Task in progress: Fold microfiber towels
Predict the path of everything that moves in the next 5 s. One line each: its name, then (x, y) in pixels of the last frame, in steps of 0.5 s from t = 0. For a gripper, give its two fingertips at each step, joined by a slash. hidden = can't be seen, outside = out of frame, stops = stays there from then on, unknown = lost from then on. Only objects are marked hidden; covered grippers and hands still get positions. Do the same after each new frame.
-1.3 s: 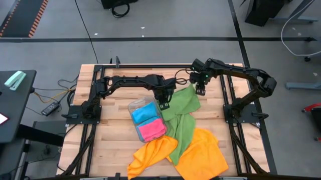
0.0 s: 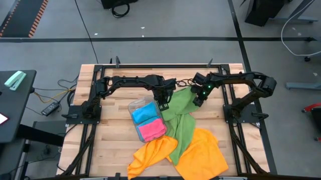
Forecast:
folded pink towel: (152, 130) (152, 130) (152, 130) (152, 130) (149, 131) (145, 131) stops
robot's left gripper: (162, 102)/(163, 104) (161, 103)/(162, 105) (162, 103)/(163, 105) (170, 109)/(170, 112) (159, 114)/(159, 116) (167, 107)/(167, 109) (164, 109)/(165, 111) (161, 111)/(162, 113) stops
robot's right gripper: (195, 105)/(197, 104) (197, 106)/(197, 106) (199, 104)/(199, 104) (198, 103)/(198, 103) (198, 103)/(198, 103) (198, 103)/(198, 103) (197, 104)/(198, 104) (199, 104)/(199, 104) (202, 103)/(202, 103) (200, 103)/(203, 100) (190, 91)/(193, 89)

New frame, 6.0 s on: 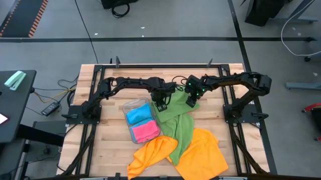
robot's left gripper: (157, 101)/(159, 105) (153, 103)/(154, 107) (149, 105)/(150, 108) (157, 105)/(157, 108) (159, 104)/(159, 107) (163, 110)/(163, 112) (160, 106)/(160, 108) (153, 104)/(152, 104) (149, 99)/(149, 99) (145, 101)/(145, 102) (137, 103)/(137, 103)
robot's right gripper: (189, 103)/(190, 100) (189, 102)/(191, 99) (190, 102)/(192, 99) (190, 101)/(192, 98) (190, 96)/(192, 92) (187, 108)/(188, 103) (183, 117)/(184, 112) (173, 117)/(175, 112) (167, 114)/(169, 109) (162, 116)/(164, 111) (155, 107)/(156, 102)

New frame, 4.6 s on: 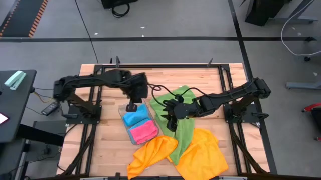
robot's left gripper: (142, 103)/(142, 103) (136, 103)/(136, 103) (133, 102)/(133, 103) stops
robot's right gripper: (161, 116)/(163, 110) (151, 108)/(153, 102) (151, 110)/(152, 104) (158, 119)/(159, 109) (160, 119)/(161, 109) (163, 120)/(164, 110) (164, 124)/(163, 115) (164, 124)/(163, 115) (163, 122)/(162, 115) (163, 119)/(163, 118) (162, 118)/(163, 118)

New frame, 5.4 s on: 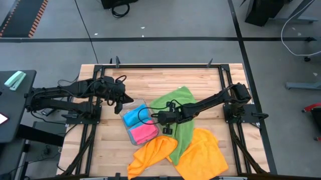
green microfiber towel: (176, 103) (176, 104) (175, 105) (175, 106) (175, 107) (175, 107) (175, 107) (175, 104) (176, 98) (176, 85) (174, 74)
robot's left gripper: (134, 101)/(134, 101) (134, 101)/(134, 101) (139, 99)/(139, 100) (151, 108)/(151, 114) (159, 111)/(159, 120) (162, 110)/(163, 119) (160, 111)/(160, 115) (159, 114)/(159, 115) (160, 94)/(160, 94) (164, 77)/(164, 78) (167, 54)/(167, 54)
robot's right gripper: (162, 119)/(162, 118) (162, 119)/(162, 119) (162, 119)/(162, 118) (169, 113)/(169, 113) (169, 111)/(169, 111) (168, 111)/(169, 111) (169, 111)/(169, 111) (169, 110)/(169, 110) (172, 94)/(172, 94) (176, 79)/(176, 79) (183, 57)/(183, 57)

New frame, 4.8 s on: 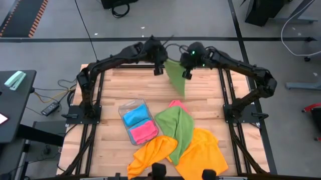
green microfiber towel: (176, 75) (172, 73) (173, 91) (173, 90) (176, 89) stops
robot's left gripper: (167, 62)/(167, 62) (164, 67)/(164, 67) (164, 94)/(164, 94) (166, 86)/(166, 86) (168, 84)/(168, 84) (167, 83)/(167, 83) (167, 82)/(167, 83) (167, 80)/(168, 82) (166, 86)/(166, 92) (168, 93)/(166, 101) (168, 95)/(167, 103)
robot's right gripper: (181, 65)/(181, 65) (180, 71)/(180, 70) (180, 96)/(180, 96) (182, 88)/(182, 88) (185, 81)/(185, 81) (184, 81)/(185, 81) (185, 80)/(185, 80) (186, 81)/(186, 79) (185, 85)/(187, 81) stops

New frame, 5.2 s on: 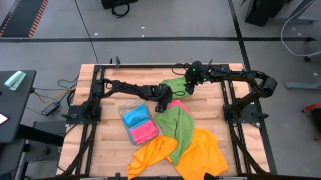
green microfiber towel: (176, 89) (176, 89) (176, 88) (176, 88) (176, 89) (177, 88) (179, 89) (184, 94) (180, 91) (179, 85) (179, 80)
robot's left gripper: (166, 95)/(165, 103) (166, 94)/(165, 99) (166, 99)/(166, 99) (170, 93)/(170, 94) (172, 92)/(173, 92) (173, 93)/(173, 93) (171, 89)/(172, 95) (169, 81)/(170, 88) (171, 87)/(172, 93) (166, 73)/(167, 79) (163, 63)/(164, 69)
robot's right gripper: (184, 86)/(186, 82) (183, 86)/(185, 83) (180, 93)/(181, 88) (176, 95)/(177, 88) (176, 96)/(178, 89) (182, 93)/(183, 88) (182, 90)/(183, 89) (185, 92)/(185, 92) (181, 87)/(181, 87) (180, 77)/(180, 77) (182, 73)/(182, 72)

